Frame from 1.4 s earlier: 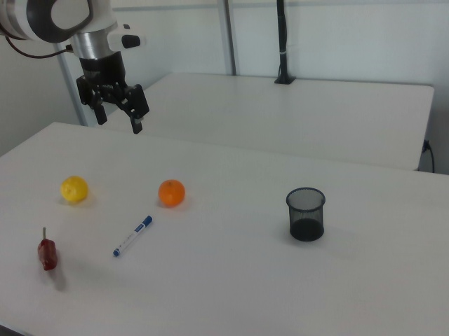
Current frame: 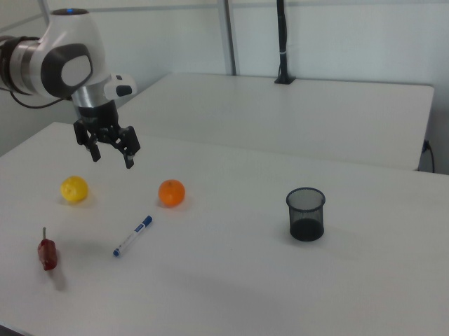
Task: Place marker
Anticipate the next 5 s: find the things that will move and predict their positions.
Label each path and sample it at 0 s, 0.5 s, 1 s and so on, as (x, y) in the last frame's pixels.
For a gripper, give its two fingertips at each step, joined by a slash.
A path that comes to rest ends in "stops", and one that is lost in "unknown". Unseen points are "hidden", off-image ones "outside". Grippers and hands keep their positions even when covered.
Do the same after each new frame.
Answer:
blue and white marker: (133, 236) (133, 236) (133, 236) (133, 236) (133, 236) (134, 235) (136, 235) (138, 230) (139, 203) (159, 171) (179, 139)
gripper: (129, 166)/(98, 160) (131, 189)/(103, 184) (134, 208)/(108, 204) (138, 224)/(120, 222) (141, 231)/(124, 230) (141, 234)/(131, 234) (139, 235)/(134, 235) (142, 231)/(137, 231) (144, 202)/(139, 202) (152, 160)/(147, 159) (168, 133)/(163, 131)

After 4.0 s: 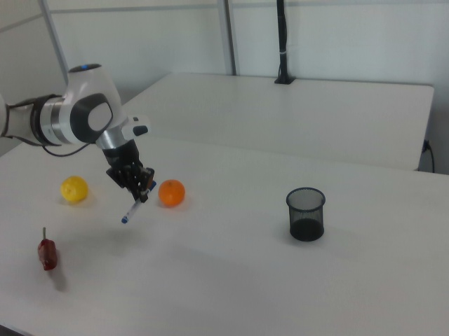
blue and white marker: (139, 202) (159, 170) (180, 138) (213, 120) (264, 124) (287, 145) (309, 166) (313, 182) (310, 196) (309, 206) (310, 207)
gripper: (144, 201)/(139, 201) (152, 159)/(148, 157) (169, 132)/(164, 130) (219, 114)/(214, 112) (268, 122)/(264, 119) (306, 140)/(301, 138) (318, 164)/(313, 161) (317, 178)/(312, 175) (319, 180)/(308, 173) (323, 182)/(299, 168) (313, 175)/(289, 159)

